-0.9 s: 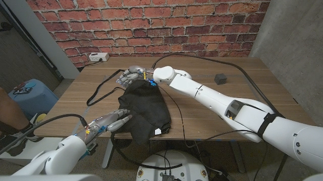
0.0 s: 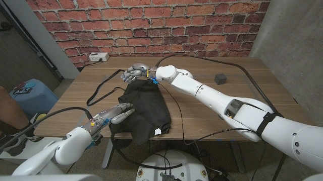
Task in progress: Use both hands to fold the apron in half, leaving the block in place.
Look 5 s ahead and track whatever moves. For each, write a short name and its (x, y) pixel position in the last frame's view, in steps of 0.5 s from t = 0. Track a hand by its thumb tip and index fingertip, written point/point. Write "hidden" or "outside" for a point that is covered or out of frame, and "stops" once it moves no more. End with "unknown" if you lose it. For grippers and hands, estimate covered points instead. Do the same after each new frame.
left robot hand: (134, 110)/(133, 105) (135, 108)/(134, 103) (137, 107)/(136, 102) (140, 107)/(138, 102) (139, 109)/(138, 103) (139, 112)/(137, 105) stops
right robot hand: (125, 76)/(121, 77) (129, 72)/(125, 73) (135, 70)/(131, 69) (142, 67)/(138, 66) (146, 66)/(143, 65) (151, 64)/(147, 63) (158, 64)/(154, 63) (164, 63)/(161, 62) (171, 62)/(168, 61) (175, 62)/(172, 61) (180, 62)/(177, 61)

